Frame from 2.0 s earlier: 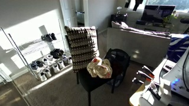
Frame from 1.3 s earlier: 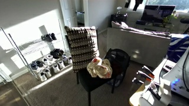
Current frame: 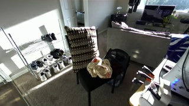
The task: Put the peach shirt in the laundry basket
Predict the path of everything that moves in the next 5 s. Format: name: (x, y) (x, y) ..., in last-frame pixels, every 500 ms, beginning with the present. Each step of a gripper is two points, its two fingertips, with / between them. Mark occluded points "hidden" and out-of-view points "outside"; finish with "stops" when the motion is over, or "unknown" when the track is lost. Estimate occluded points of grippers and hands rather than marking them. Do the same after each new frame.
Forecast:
gripper: (134, 12)/(130, 13) (134, 11)/(132, 14) (139, 17)/(139, 20) (139, 17)/(139, 20) (133, 17)/(132, 20) (112, 13)/(109, 16) (104, 20)/(99, 22) (101, 26)/(95, 28) (100, 26)/(95, 27) (99, 30)/(93, 32) (103, 39)/(98, 42)

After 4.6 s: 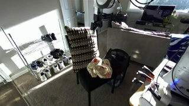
peach shirt: (100, 69) (100, 69) (100, 69) (100, 69) (100, 69) (100, 69) (100, 69) (100, 69) (100, 69) (100, 68) (103, 63)
gripper: (99, 32)/(94, 34) (104, 41)/(99, 44) (105, 47)/(101, 50) (105, 49)/(101, 52) (104, 52)/(100, 55) (102, 60)/(98, 63) (101, 61)/(97, 64) (98, 62)/(96, 64) (97, 62)/(96, 63) (97, 59)/(97, 59) (103, 53)/(102, 54)

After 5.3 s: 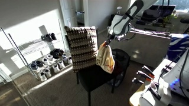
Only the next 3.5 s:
peach shirt: (105, 58) (109, 52) (112, 48) (115, 45) (115, 52) (115, 61) (114, 69) (114, 69)
gripper: (106, 47)/(106, 47) (111, 41)/(111, 41) (118, 37)/(117, 38) (120, 32)/(119, 32) (124, 31)/(123, 31) (126, 33)/(125, 33) (126, 34)/(121, 35) (122, 36)/(115, 37)

